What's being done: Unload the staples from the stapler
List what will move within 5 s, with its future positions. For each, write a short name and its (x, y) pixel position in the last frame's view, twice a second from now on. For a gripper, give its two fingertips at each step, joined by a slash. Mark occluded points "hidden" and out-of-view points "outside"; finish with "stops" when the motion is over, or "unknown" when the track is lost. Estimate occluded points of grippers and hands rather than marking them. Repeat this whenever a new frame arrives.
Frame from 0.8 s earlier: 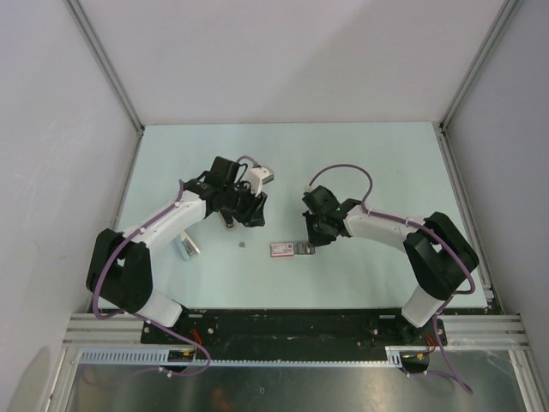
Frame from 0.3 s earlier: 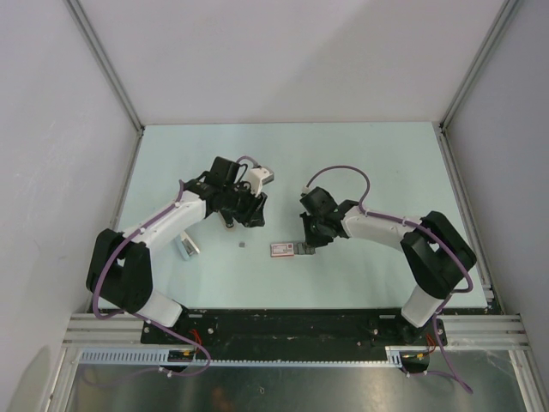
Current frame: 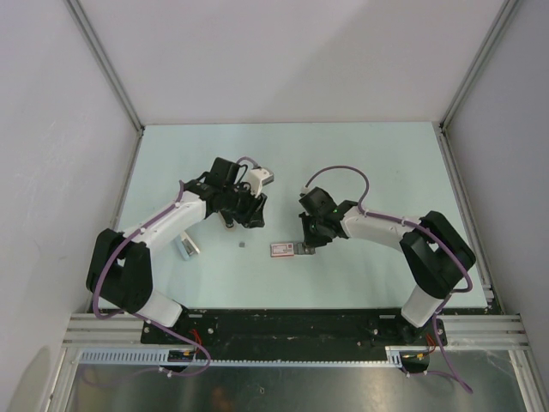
red and white staple box with sliding tray: (293, 249) (293, 249) (290, 248) (289, 248) (289, 248) (287, 248) (285, 247) (285, 247) (285, 247) (283, 247) (278, 247)
robot's left gripper: (258, 218)/(264, 224) (258, 218)/(264, 224) (257, 219)/(263, 225) (256, 225)/(262, 231) (263, 237)/(267, 243) (265, 244)/(269, 250) (266, 244)/(269, 249) (266, 244)/(269, 249) (266, 244)/(269, 249) (265, 244)/(269, 249) (264, 239)/(270, 248)
robot's right gripper: (305, 247)/(306, 247) (302, 247)/(304, 247) (299, 246)/(300, 246) (300, 241)/(303, 241) (316, 250)/(318, 250) (308, 251)/(308, 251) (303, 252)/(304, 252) (310, 251)/(310, 251) (308, 247)/(309, 247) (301, 245)/(301, 246) (296, 248)/(297, 248)

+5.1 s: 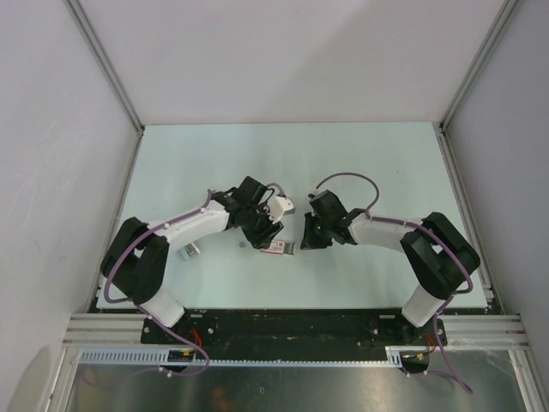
robot's left gripper: (262, 235)/(269, 246) (258, 233)/(263, 241) (254, 241)/(257, 245) (261, 244)/(264, 249) (263, 248)/(266, 253) (263, 248)/(266, 253) (263, 248)/(266, 253) (263, 248)/(266, 253) (263, 248)/(266, 253) (260, 248)/(263, 253) (255, 223)/(267, 244)
robot's right gripper: (302, 247)/(304, 247) (294, 250)/(300, 250) (292, 248)/(297, 248) (297, 246)/(302, 246) (304, 243)/(308, 243) (295, 240)/(298, 240) (305, 239)/(308, 239) (297, 247)/(299, 248) (292, 250)/(293, 251) (283, 253)/(284, 253) (280, 253)/(290, 254)

